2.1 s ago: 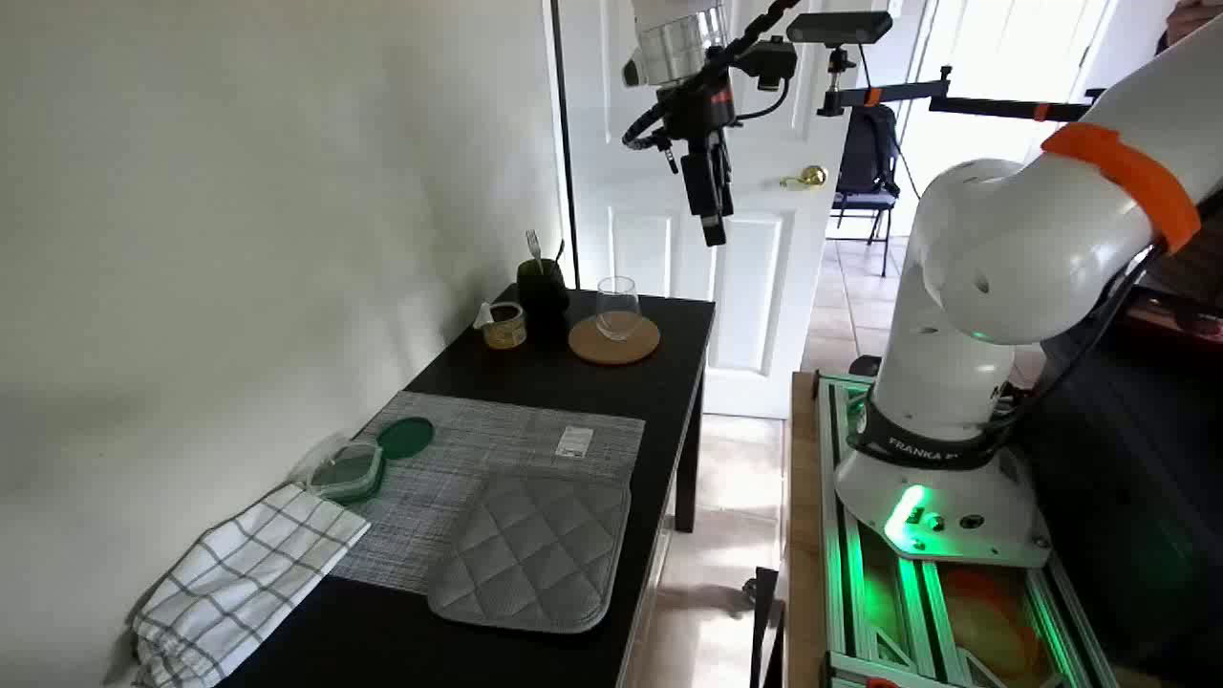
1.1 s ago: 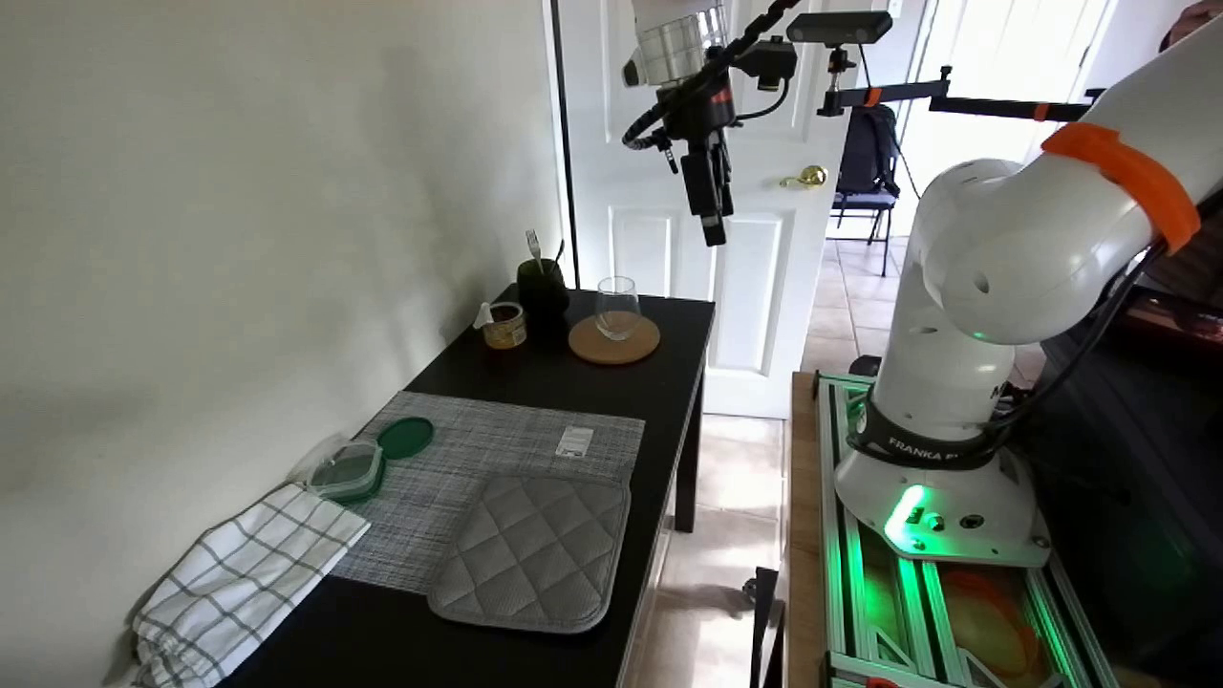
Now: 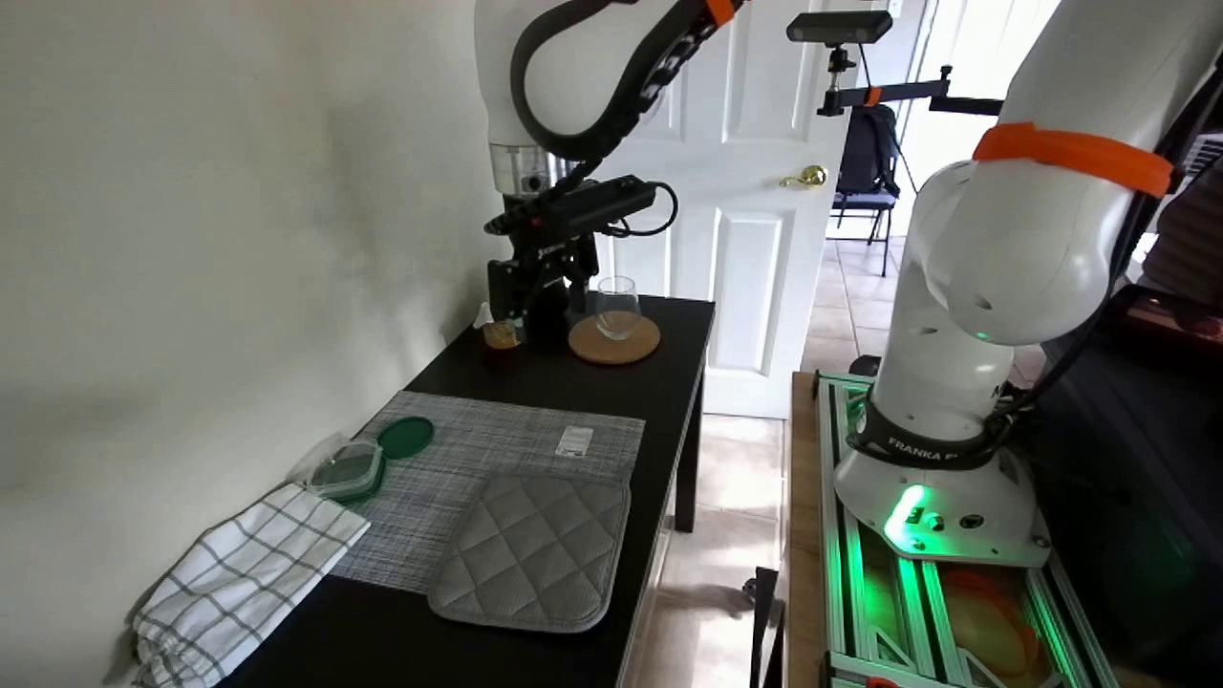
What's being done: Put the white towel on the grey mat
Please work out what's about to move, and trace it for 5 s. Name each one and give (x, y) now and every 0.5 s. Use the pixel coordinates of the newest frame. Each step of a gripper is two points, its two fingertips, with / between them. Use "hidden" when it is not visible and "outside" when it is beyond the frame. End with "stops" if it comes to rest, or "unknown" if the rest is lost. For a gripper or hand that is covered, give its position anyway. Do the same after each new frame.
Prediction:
gripper: (577, 312)/(529, 340) (560, 312)/(511, 339) (427, 342)/(366, 365) (355, 481)/(273, 514) (357, 466)/(277, 496) (357, 466)/(277, 496) (358, 466)/(278, 495) (409, 467)/(337, 494) (441, 455)/(381, 482) (418, 470)/(357, 499) (406, 475)/(343, 503)

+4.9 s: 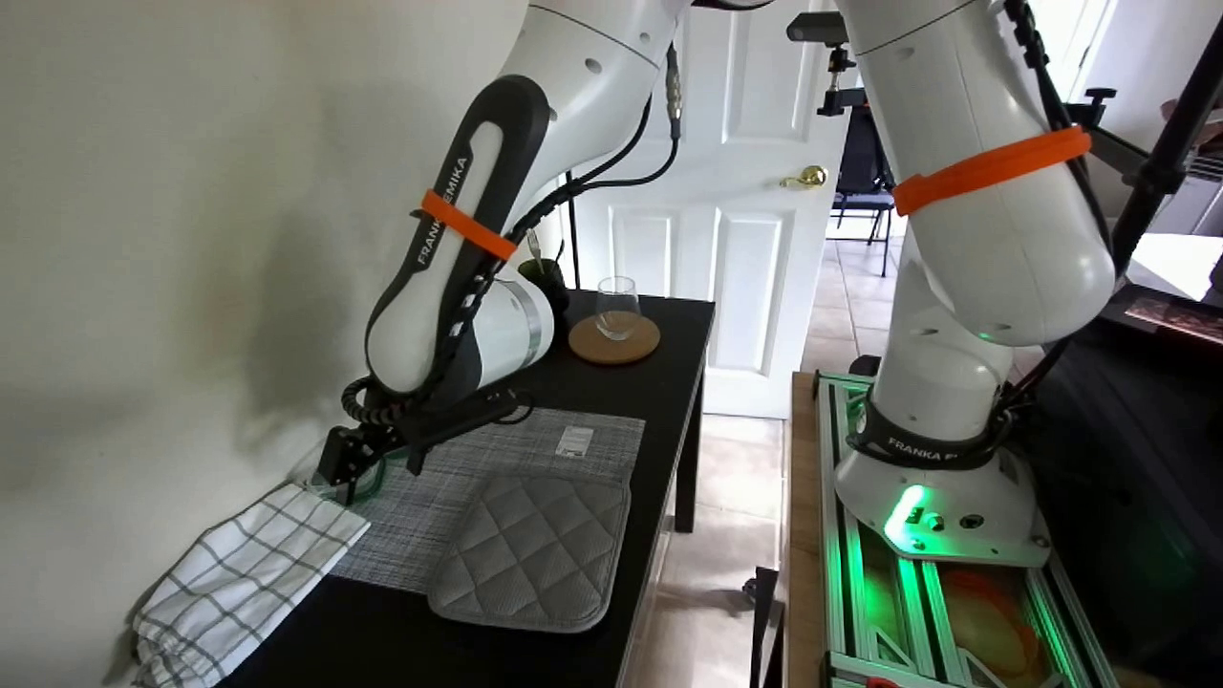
white checkered towel: (245, 581) (245, 581) (245, 581) (245, 581) (241, 583) (230, 588) (213, 592) (178, 596) (214, 586) (251, 577) (293, 578)
grey quilted mat: (533, 548) (533, 548) (533, 548) (532, 548) (525, 554) (508, 571) stops
grey woven placemat: (464, 495) (464, 495) (464, 495) (464, 494) (461, 497) (451, 511) stops
gripper: (411, 472)/(349, 501) (388, 494)/(325, 523) (368, 518)/(313, 545) (371, 522)/(315, 550) (373, 516)/(318, 544) (350, 529)/(327, 540) (334, 535)/(331, 537) (189, 505)/(183, 507) (142, 461)/(135, 461) (216, 467)/(211, 467) (243, 495)/(238, 496)

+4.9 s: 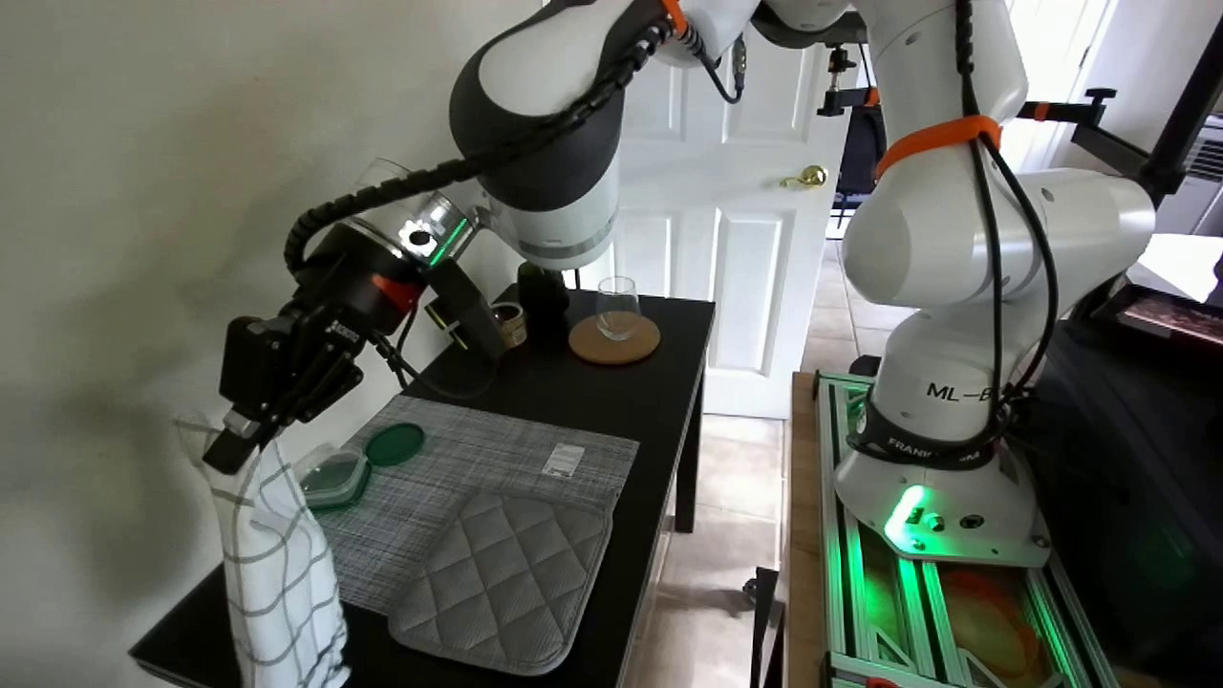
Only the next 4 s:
white checkered towel: (277, 570) (336, 600) (394, 630) (441, 651) (437, 638) (428, 612) (448, 584) (480, 580) (501, 583)
gripper: (231, 474)/(226, 474) (290, 563)/(286, 564) (388, 616)/(386, 618) (450, 586)/(448, 588) (431, 554)/(429, 556) (448, 532)/(447, 535) (478, 476)/(477, 478) (558, 473)/(554, 485) (502, 422)/(480, 453)

